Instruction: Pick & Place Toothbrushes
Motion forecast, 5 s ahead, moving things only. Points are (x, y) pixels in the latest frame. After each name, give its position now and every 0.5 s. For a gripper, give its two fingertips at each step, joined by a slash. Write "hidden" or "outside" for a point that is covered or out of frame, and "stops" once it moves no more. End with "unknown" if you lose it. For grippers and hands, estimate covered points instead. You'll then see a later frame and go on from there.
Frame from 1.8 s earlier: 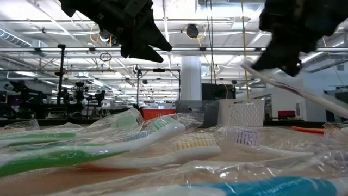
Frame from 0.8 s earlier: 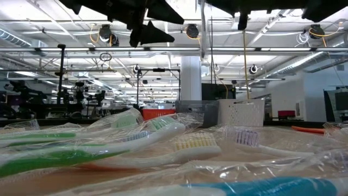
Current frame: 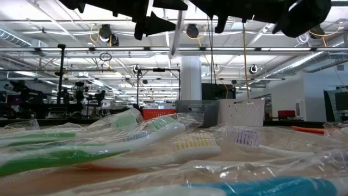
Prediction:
wrapped white and purple toothbrush: (178, 23) (178, 23) (181, 23) (182, 25) (182, 26) (179, 27) (170, 36) (160, 57) (155, 74) (157, 90) (156, 97)
robot's left gripper: (178, 27)/(186, 8) (179, 24)/(185, 11) (183, 14)/(183, 14) (183, 15)/(183, 15) (183, 17)/(183, 17) (182, 20)/(182, 20) (170, 32)/(170, 32) (161, 54)/(161, 54) (158, 69)/(158, 69) (158, 88)/(158, 88) (157, 97)/(157, 97)
robot's right gripper: outside outside outside outside outside/(186, 4) outside/(186, 4) outside/(186, 10) outside/(185, 12) stops

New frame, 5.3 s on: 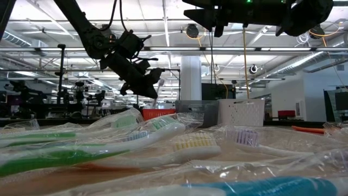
wrapped white and blue toothbrush: (22, 134) (22, 134) (22, 134) (22, 134) (22, 134) (22, 134) (22, 134) (22, 134) (22, 134) (22, 134) (44, 109)
robot's left gripper: (156, 97)/(158, 96) (154, 98)/(160, 96) (160, 98)/(165, 95) (163, 102)/(166, 93) (117, 131)/(119, 124) (73, 116)/(73, 108) (45, 109)/(44, 97) (39, 130)/(37, 120) (38, 143)/(37, 137) (42, 146)/(42, 146) (88, 111)/(88, 110)

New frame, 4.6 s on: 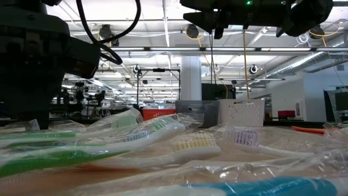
wrapped white and blue toothbrush: (22, 134) (50, 103) (96, 70) (154, 35) (171, 37) (173, 35) (177, 36) (183, 37) (185, 42) (189, 52) (197, 66)
robot's left gripper: (45, 144)/(45, 143) (100, 98)/(100, 98) (145, 42)/(145, 42) (167, 17)/(167, 17) (181, 18)/(181, 18) (183, 14)/(183, 14) (183, 14)/(183, 14) (182, 18)/(183, 16) (176, 34)/(180, 27) (173, 37)/(177, 30) (173, 37)/(177, 29)
robot's right gripper: (181, 3)/(184, 17) (181, 5)/(184, 18) (181, 5)/(184, 18) (181, 4)/(184, 18) (181, 2)/(184, 16) (181, 3)/(184, 17) (183, 10)/(183, 11) (183, 10)/(183, 11) (183, 19)/(183, 19) (191, 37)/(192, 38) (202, 55)/(203, 56)

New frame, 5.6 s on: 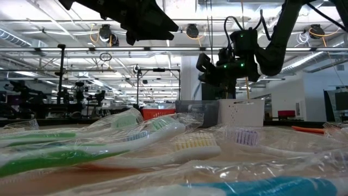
wrapped white and blue toothbrush: (198, 87) (199, 96) hidden hidden hidden hidden hidden hidden hidden hidden hidden
robot's right gripper: (201, 79)/(201, 80) (201, 83)/(202, 84) (198, 82)/(204, 85) (195, 77)/(204, 83) (196, 55)/(199, 64) (250, 33)/(241, 54) outside/(329, 66) outside outside outside outside

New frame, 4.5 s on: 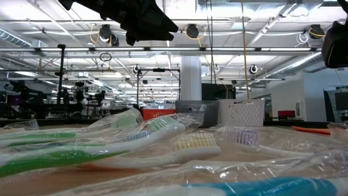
wrapped white and orange toothbrush: (343, 132) (342, 132) (341, 132) (324, 117) (296, 94) (265, 62) (234, 29) (217, 20) (194, 23) (184, 26) (185, 26)
robot's left gripper: (173, 37)/(177, 30) (173, 37)/(177, 30) (173, 37)/(177, 30) (173, 37)/(177, 30) (173, 37)/(177, 30) (176, 30)/(180, 21) (177, 26)/(181, 17) (179, 23)/(183, 13) (181, 17)/(185, 7) (182, 15)/(186, 4) (183, 13)/(185, 9)
robot's right gripper: outside outside outside (340, 129)/(340, 129) (278, 81)/(278, 81) (240, 20)/(240, 20) outside outside outside (187, 1)/(187, 1) (186, 0)/(186, 0)

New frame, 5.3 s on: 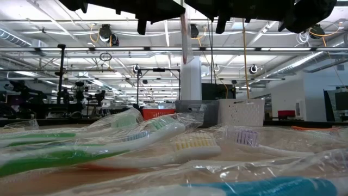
wrapped white and orange toothbrush: (185, 26) (182, 31) (172, 36) (151, 54) (136, 74) (129, 84) (132, 99) (133, 104) hidden hidden hidden
robot's left gripper: (184, 12)/(184, 11) (182, 18)/(182, 18) (174, 23)/(174, 23) (154, 47)/(154, 47) (140, 68)/(140, 68) (133, 78)/(133, 78) (136, 94)/(136, 94) (133, 96)/(136, 96) (132, 97)/(138, 96) (147, 97)/(151, 93) (126, 92)/(127, 85)
robot's right gripper: (185, 2)/(185, 2) (184, 3)/(185, 7) (183, 4)/(186, 15) (183, 9)/(186, 19) (182, 13)/(185, 23) (182, 13)/(185, 23) (182, 15)/(185, 25) (182, 15)/(185, 25) (183, 23)/(186, 33) (183, 28)/(186, 38) (183, 28)/(186, 38)

